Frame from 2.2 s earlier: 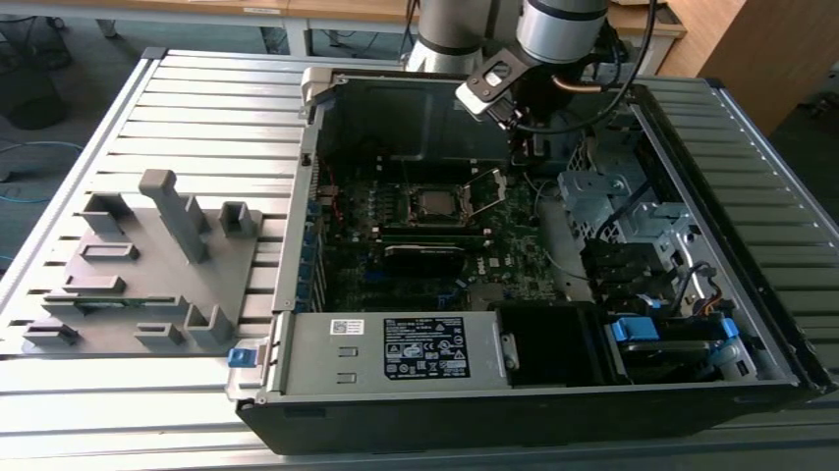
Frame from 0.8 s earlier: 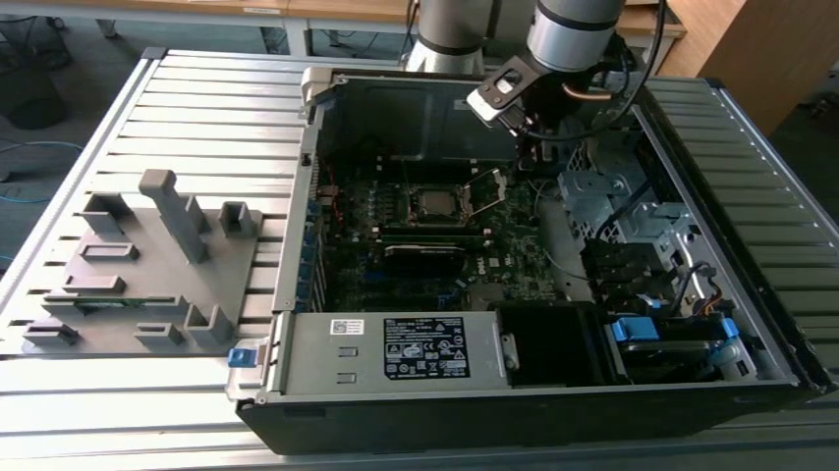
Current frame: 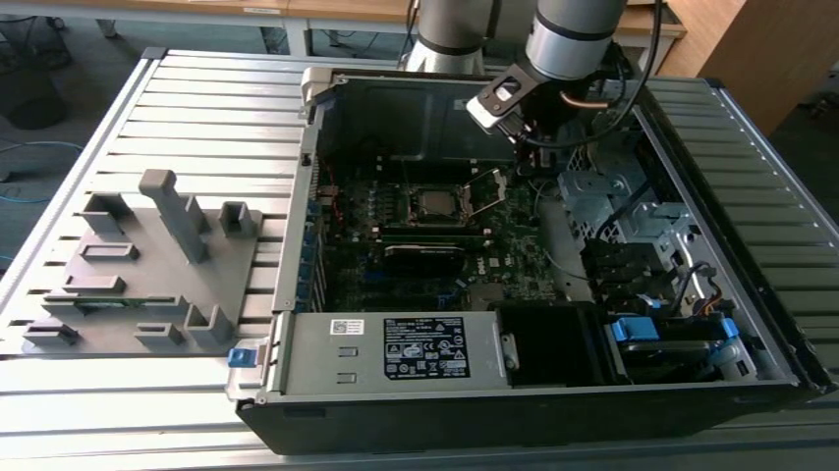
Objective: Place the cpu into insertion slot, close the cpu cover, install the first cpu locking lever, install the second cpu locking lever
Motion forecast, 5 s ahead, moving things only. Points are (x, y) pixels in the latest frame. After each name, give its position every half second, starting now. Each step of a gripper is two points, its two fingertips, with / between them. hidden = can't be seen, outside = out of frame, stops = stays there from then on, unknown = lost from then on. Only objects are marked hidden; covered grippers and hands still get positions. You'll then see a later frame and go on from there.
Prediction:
metal CPU socket cover: (484, 192) (484, 192) (484, 192) (484, 192) (484, 192) (484, 192) (483, 192) (481, 190) (474, 191) (464, 193) (455, 195)
gripper: (519, 181)/(519, 181) (519, 183)/(519, 183) (518, 184)/(518, 184) (518, 185)/(518, 185) (518, 186)/(518, 186) (518, 186)/(518, 186) (516, 186)/(516, 186) (510, 186)/(510, 186) (505, 186)/(505, 186) (497, 186)/(497, 186) (487, 186)/(487, 186)

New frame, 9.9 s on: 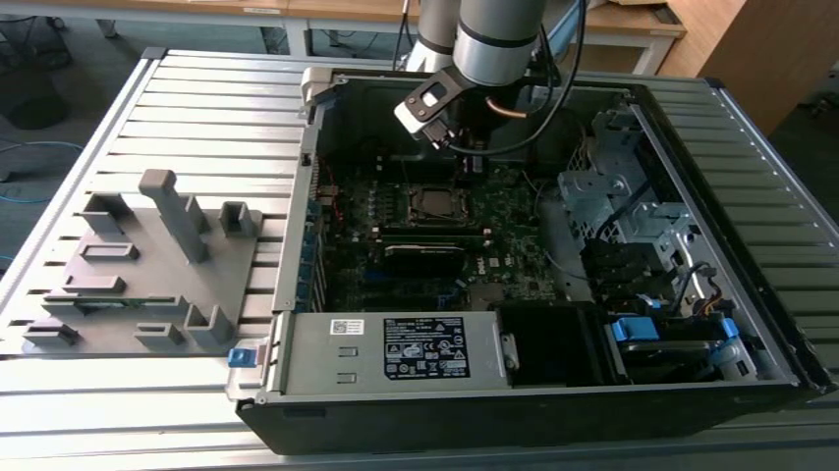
gripper: (463, 187)/(463, 187) (463, 187)/(463, 187) (463, 187)/(463, 187) (463, 187)/(463, 187) (461, 187)/(461, 187) (459, 187)/(459, 187) (458, 188)/(458, 188) (455, 189)/(455, 189) (453, 191)/(453, 191) (448, 192)/(448, 192) (446, 193)/(446, 193)

